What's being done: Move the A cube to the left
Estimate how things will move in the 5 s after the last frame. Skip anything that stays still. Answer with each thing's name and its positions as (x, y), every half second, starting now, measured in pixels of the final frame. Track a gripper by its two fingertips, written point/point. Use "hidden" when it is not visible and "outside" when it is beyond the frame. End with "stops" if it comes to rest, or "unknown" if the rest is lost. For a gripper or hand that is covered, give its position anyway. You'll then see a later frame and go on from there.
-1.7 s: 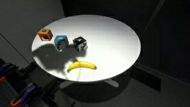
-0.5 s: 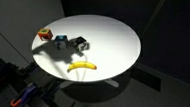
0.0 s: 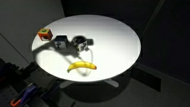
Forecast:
gripper: outside (73, 2)/outside (73, 3)/outside (74, 11)/(64, 6) (79, 20)/(69, 15) (80, 30)/(71, 25) (84, 35)/(75, 31) (84, 37)/(76, 33) (84, 37)/(76, 33) (84, 40)/(76, 36) (85, 42)/(76, 37)

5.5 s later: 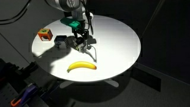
black A cube with checkered side: (80, 44) (81, 43) (82, 42) (82, 37) (81, 33) (80, 33) (80, 33) (80, 33) (79, 32) stops
gripper: (84, 43)/(77, 39) (84, 43)/(79, 40) (83, 41)/(80, 39) (83, 35)/(81, 34) (82, 31)/(80, 30) (81, 31)/(79, 31) (81, 31)/(79, 31) (81, 31)/(80, 31) (81, 30)/(79, 29) (80, 29)/(77, 28) (80, 27)/(77, 28)

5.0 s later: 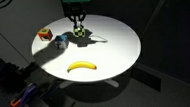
black A cube with checkered side: (79, 31) (79, 30) (77, 29) (74, 27) (72, 27) (72, 30) (72, 31) (72, 31) (72, 33) (71, 35) (70, 35)
gripper: (80, 27)/(77, 28) (79, 27)/(76, 27) (76, 25)/(74, 26) (73, 23)/(71, 24) (71, 24)/(69, 25) (72, 27)/(70, 28) (72, 28)/(70, 29) (72, 28)/(70, 29) (73, 28)/(69, 30) (75, 26)/(66, 30) (75, 25)/(65, 29)

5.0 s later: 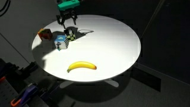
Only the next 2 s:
gripper: (75, 25)/(65, 29) (76, 23)/(65, 26) (72, 22)/(60, 22) (65, 18)/(54, 16) (58, 13)/(48, 11)

